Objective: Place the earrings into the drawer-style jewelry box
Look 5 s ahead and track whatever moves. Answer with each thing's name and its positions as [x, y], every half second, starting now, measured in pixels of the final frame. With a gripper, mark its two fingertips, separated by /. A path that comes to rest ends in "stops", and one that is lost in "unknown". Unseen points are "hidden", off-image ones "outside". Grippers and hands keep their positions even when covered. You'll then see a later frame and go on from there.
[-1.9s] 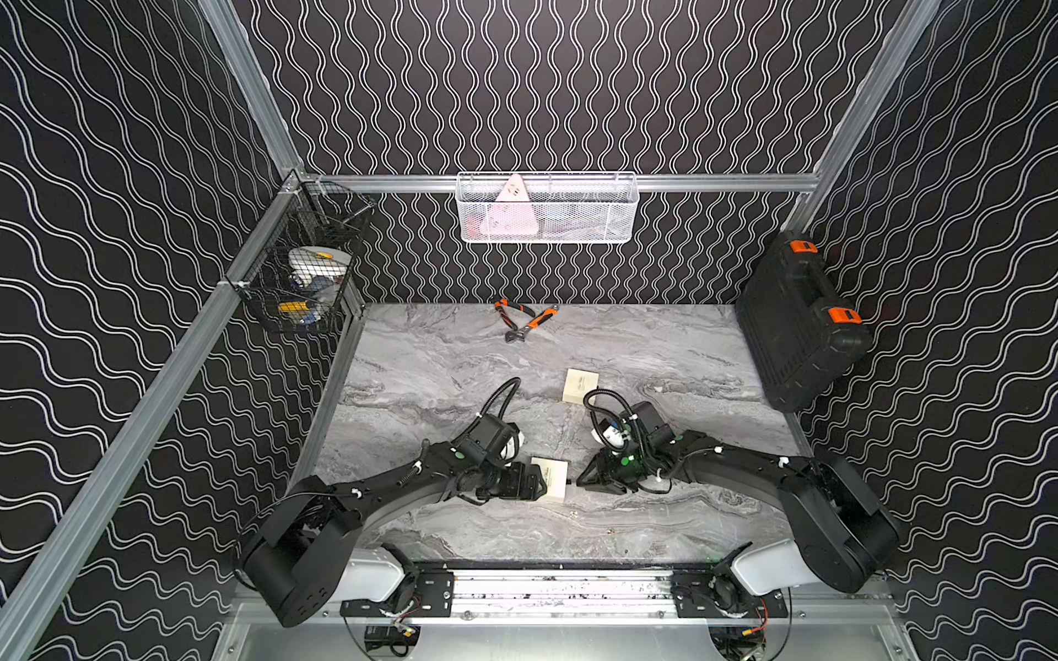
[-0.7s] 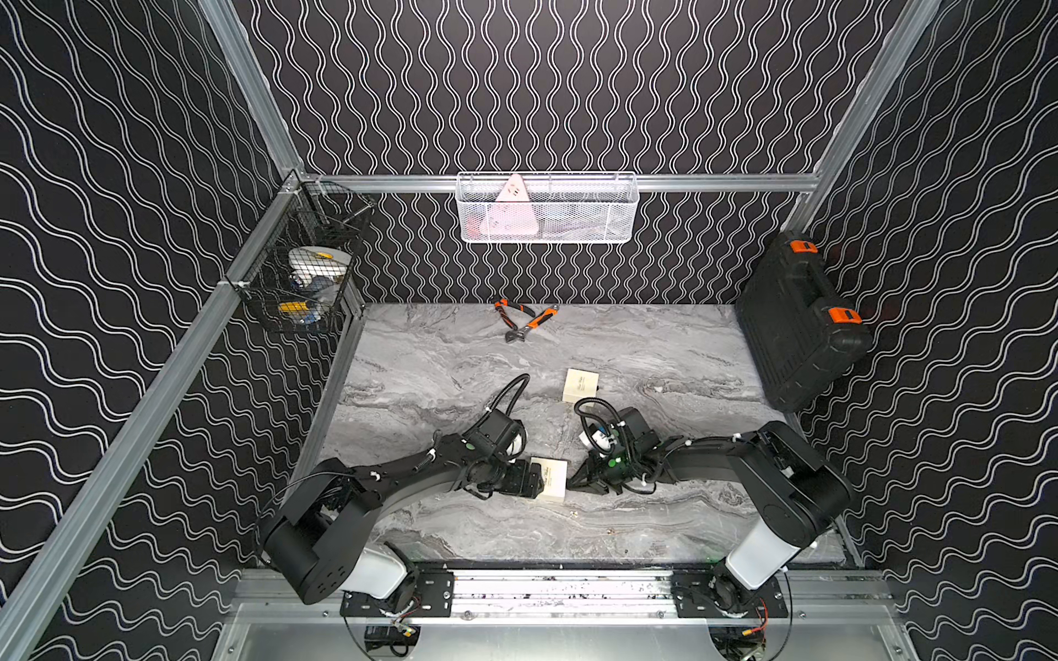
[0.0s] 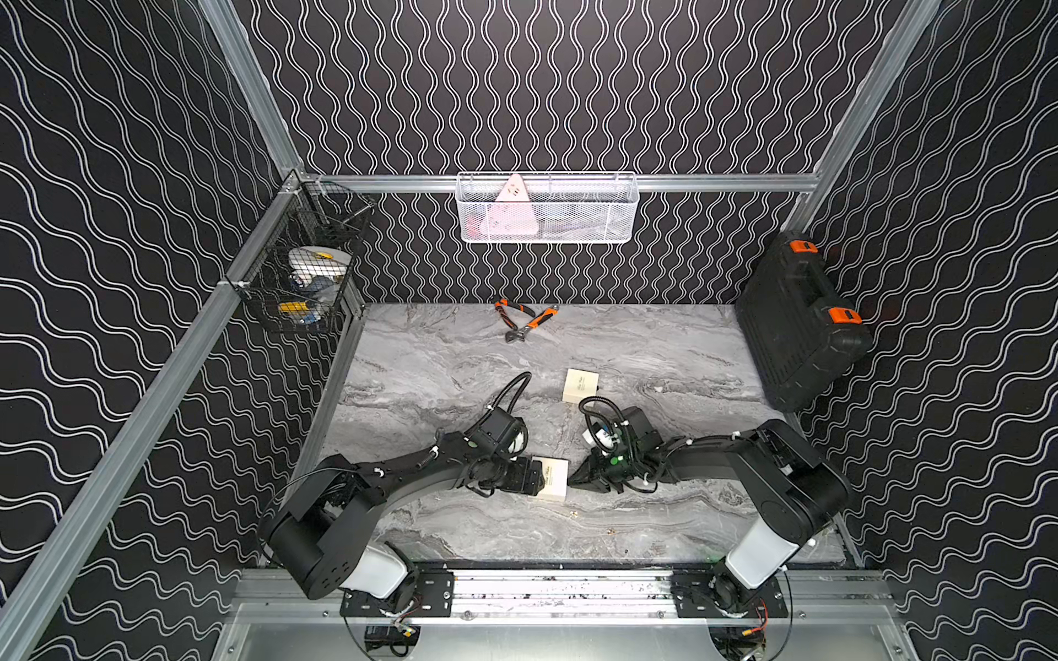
cream drawer-style jewelry box: [549, 478] [552, 477] [558, 474] [566, 471] [571, 471] [572, 471] [561, 470] [560, 469] [561, 463] [562, 454] [562, 448]
robot's left gripper: [509, 482]/[543, 486] [515, 477]/[548, 484] [520, 475]/[551, 481] [522, 472]/[553, 476] [520, 470]/[552, 473] [517, 469]/[550, 472] [508, 464]/[545, 467] [519, 482]/[556, 497] [545, 504]/[578, 522] [569, 480]/[601, 499] [562, 475]/[597, 498]
robot's right gripper: [568, 483]/[570, 485] [568, 481]/[569, 481] [579, 479]/[579, 479] [593, 478]/[593, 478] [601, 483]/[601, 483] [603, 486]/[603, 486] [600, 476]/[606, 480] [601, 464]/[626, 475] [617, 446]/[645, 468] stops

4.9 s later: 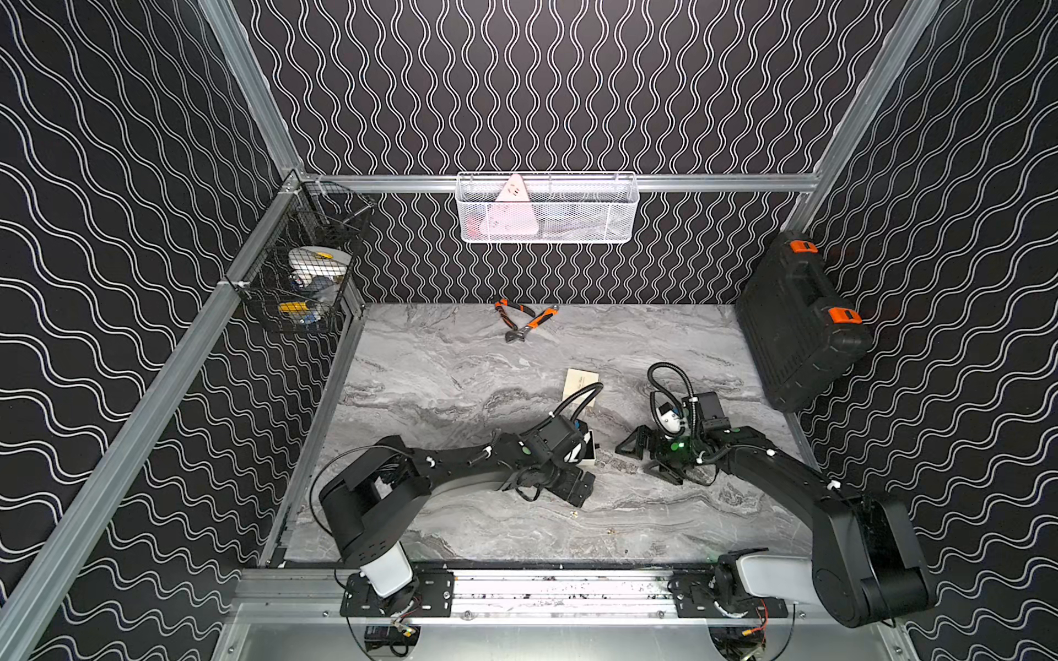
small earring: [577, 511] hidden hidden hidden hidden hidden [569, 430] [574, 416] stops
robot's left gripper: [558, 473]/[592, 493] [567, 511]/[587, 529] [569, 510]/[581, 521] [571, 509]/[577, 514] [571, 511]/[573, 513] [567, 490]/[568, 491] [565, 436]/[566, 436] [575, 415]/[576, 414] stops
robot's right gripper: [617, 450]/[644, 469] [617, 452]/[643, 470] [617, 453]/[642, 471] [617, 453]/[642, 471] [617, 453]/[642, 471] [618, 448]/[644, 465] [612, 428]/[614, 443] [591, 418]/[589, 432] [580, 411]/[576, 421] stops

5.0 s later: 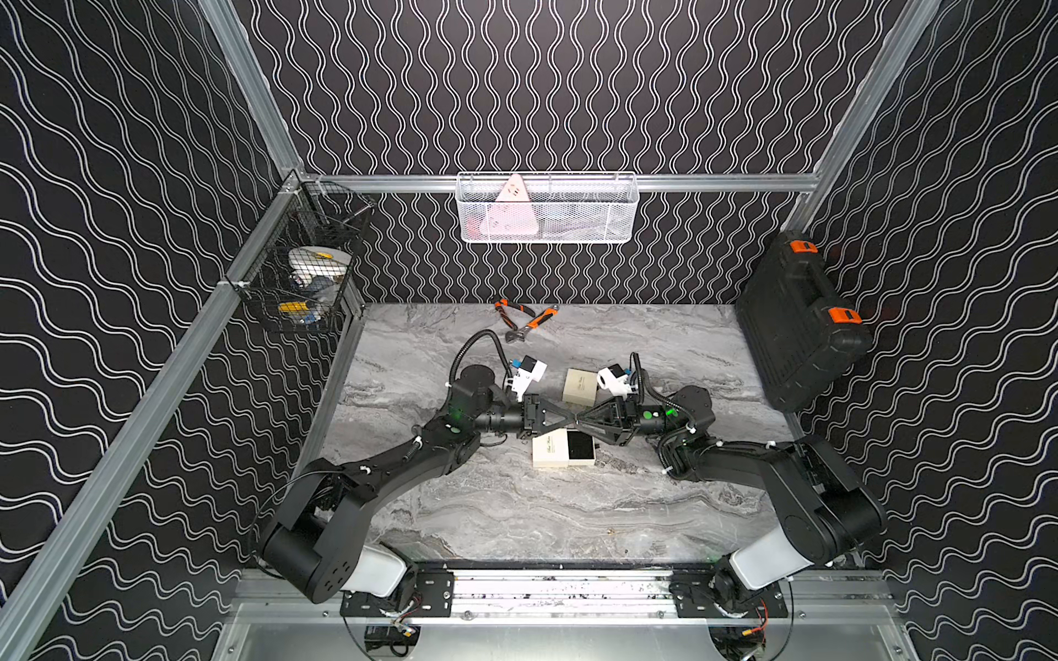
robot's left gripper: [573, 418]/[573, 418] [573, 418]/[573, 418] [572, 420]/[572, 420] [571, 421]/[572, 421] [571, 423]/[571, 422] [571, 422]/[571, 422] [555, 425]/[573, 421] [528, 431]/[557, 427] [518, 438]/[551, 436] stops
robot's right gripper: [578, 417]/[575, 424] [575, 418]/[573, 423] [575, 418]/[573, 424] [573, 422]/[572, 427] [572, 423]/[571, 427] [572, 423]/[571, 426] [577, 421]/[577, 424] [577, 429]/[581, 430] [579, 436]/[584, 436] stops

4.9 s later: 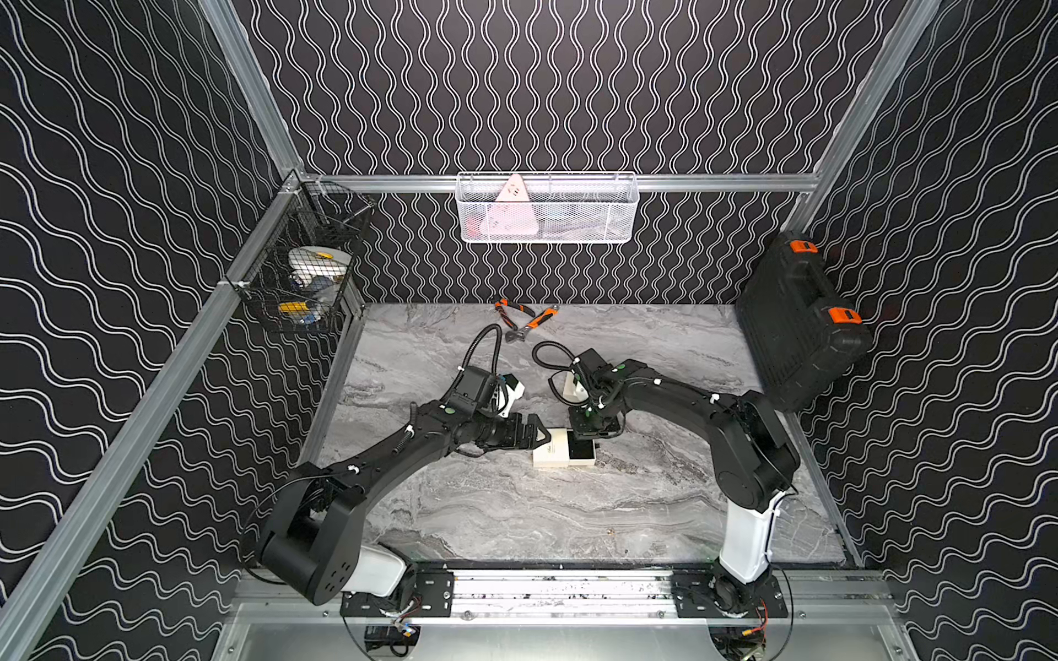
robot's left gripper: [517, 440]/[550, 438] [517, 441]/[550, 439] [517, 440]/[549, 439] [517, 441]/[549, 439] [517, 440]/[549, 439] [517, 440]/[549, 438] [517, 440]/[549, 439] [555, 497]/[589, 523] [601, 534]/[622, 565] [601, 522]/[615, 538] [609, 529]/[616, 537]
robot's right gripper: [576, 438]/[581, 437] [575, 442]/[581, 441] [574, 447]/[580, 446] [574, 445]/[580, 444] [573, 446]/[582, 444] [568, 440]/[582, 438] [564, 429]/[579, 427] [638, 503]/[655, 503] [661, 455]/[688, 471] [669, 442]/[690, 462] [665, 441]/[684, 461]

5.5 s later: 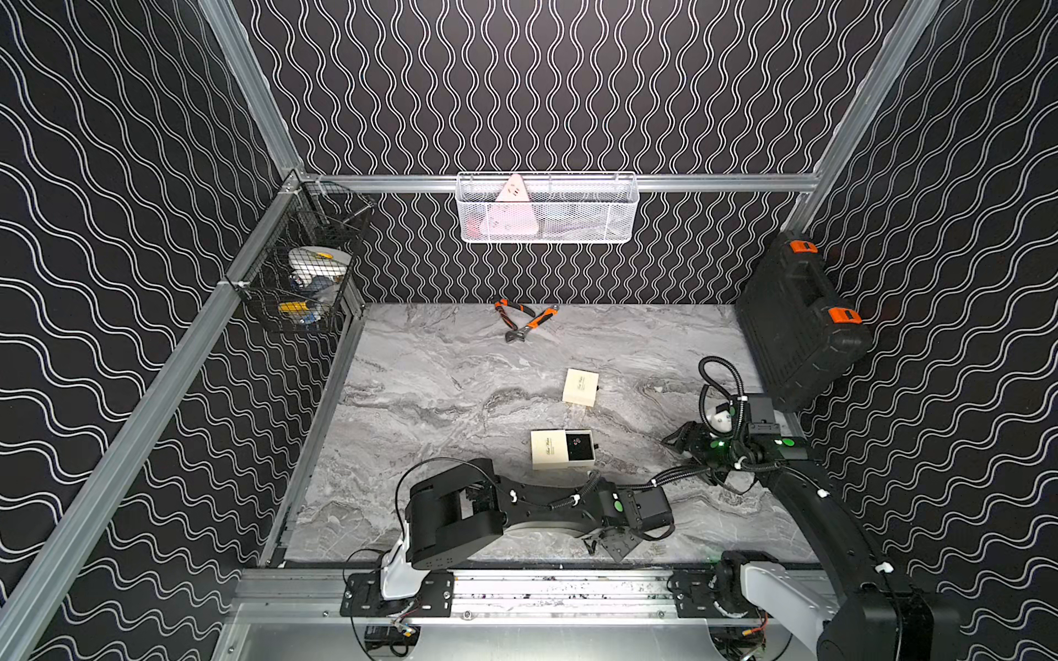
small earring: hidden hidden [578, 450] [575, 434] stops
robot's left gripper: [612, 529]/[614, 531] [591, 490]/[593, 490] [576, 447]/[576, 447] [572, 429]/[573, 428] stops
robot's right gripper: [663, 442]/[682, 463] [653, 437]/[667, 454] [614, 426]/[618, 435] [585, 425]/[588, 433] [577, 427]/[581, 432] [574, 426]/[576, 429] stops

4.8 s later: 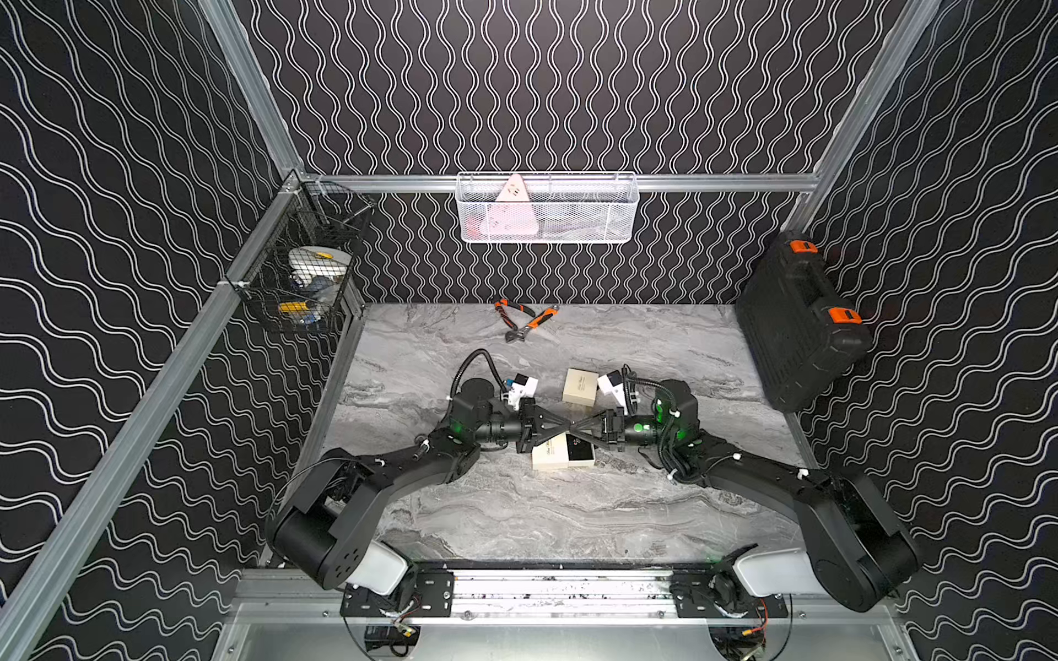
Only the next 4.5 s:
small earring: [574, 426] [574, 426] [574, 426] [574, 426] [577, 426] [587, 429] [595, 438] [586, 441] hidden hidden
robot's left gripper: [570, 425]/[570, 424] [569, 426]/[570, 425] [569, 426]/[570, 425] [569, 426]/[569, 425] [561, 435]/[568, 422] [537, 432]/[556, 415] [517, 440]/[544, 427] [515, 443]/[544, 431] [526, 442]/[556, 432] [536, 446]/[567, 439]
robot's right gripper: [570, 429]/[571, 430] [570, 427]/[571, 430] [570, 427]/[571, 429] [571, 426]/[571, 428] [570, 426]/[570, 427] [579, 430]/[581, 431] [596, 440]/[598, 442] [588, 439]/[590, 440] [643, 425]/[655, 429] [650, 422]/[658, 424]

